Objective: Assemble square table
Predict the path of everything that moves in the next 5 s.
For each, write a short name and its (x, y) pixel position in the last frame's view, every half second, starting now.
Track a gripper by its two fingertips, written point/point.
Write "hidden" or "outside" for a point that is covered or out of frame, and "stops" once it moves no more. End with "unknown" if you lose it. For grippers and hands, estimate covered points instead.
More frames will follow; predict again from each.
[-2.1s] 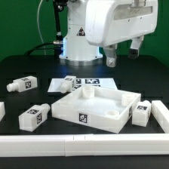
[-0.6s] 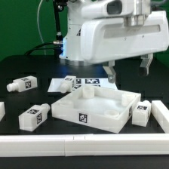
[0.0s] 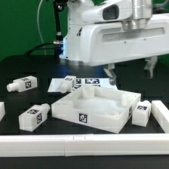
white table leg: (142, 113) (142, 113) (142, 113) (142, 113) (142, 113) (142, 113) (143, 114) (144, 114) (140, 114) (139, 111) (141, 99)
white square tabletop: (96, 107) (96, 107) (96, 107) (96, 107) (96, 107) (96, 107) (94, 106) (92, 105) (91, 105) (89, 104) (86, 103)
white table leg: (34, 117) (34, 117) (34, 117) (34, 117) (34, 117) (34, 117) (34, 117) (34, 117) (34, 117) (31, 119) (29, 120)
gripper: (117, 84)/(143, 78) (122, 89)/(153, 84) (128, 91)/(160, 88) (130, 94)/(162, 92) (133, 106)/(165, 105) (136, 109)/(167, 107) (132, 110)/(163, 108) (122, 113)/(152, 111) (121, 116)/(151, 114) (130, 115)/(143, 114) (137, 94)/(150, 92)

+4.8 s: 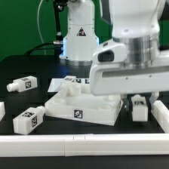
white table leg: (139, 108) (143, 86) (149, 76) (139, 81) (138, 82) (142, 88) (143, 89) stops
gripper: (133, 111)/(146, 110) (138, 87)/(151, 85) (143, 76)/(155, 75) (138, 80)/(150, 79) (133, 82)/(144, 81) (138, 89)/(148, 88) (137, 90)/(150, 89) (117, 73)/(143, 71) (108, 74)/(134, 71) (83, 72)/(109, 70) (67, 84)/(92, 83)

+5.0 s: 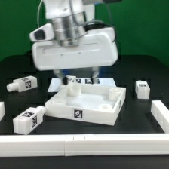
white square tabletop: (86, 103) (86, 103) (86, 103) (86, 103) (95, 103) (104, 99) (110, 100) (113, 105) (119, 112) (125, 118) (126, 120)
gripper: (67, 84)/(92, 83) (55, 89)/(79, 88) (50, 97)/(73, 98) (51, 99)/(67, 100) (72, 99)/(74, 99) (70, 96)/(72, 96) (72, 98)/(74, 98) (70, 105)/(72, 105) (81, 117)/(83, 116) (82, 119)/(84, 119) (85, 122)/(88, 122)

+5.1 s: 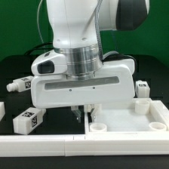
gripper: (85, 122)/(88, 122) (78, 118)/(97, 116) (94, 92)/(124, 90) (109, 92)/(138, 91) (115, 87)/(143, 87) (132, 79)/(158, 77) (148, 81)/outside (143, 83)/(167, 81) (137, 83)/(161, 82) (136, 85)/(161, 85) (129, 89)/(153, 91)

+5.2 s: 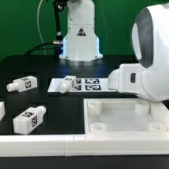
white table leg: hidden hidden (146, 70) (150, 73) (155, 76) (160, 80) (156, 87) (153, 94) (159, 97) (160, 105) (160, 110)
gripper: (131, 89)/(151, 91) (136, 85)/(147, 85) (141, 71)/(152, 71) (146, 64)/(159, 63) (148, 72)/(161, 70) (154, 72)/(167, 70) (153, 77)/(167, 76) (145, 85)/(159, 84) (153, 88)/(167, 87) (154, 95)/(167, 94) (154, 101)/(167, 99)

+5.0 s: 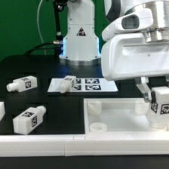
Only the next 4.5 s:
gripper: (154, 101)/(167, 99) (150, 102)/outside (148, 96)/outside (143, 101)/outside (151, 100)/(167, 98) (153, 100)/(167, 101) (159, 100)/outside (157, 99)/outside (153, 96)/outside (142, 102)/outside

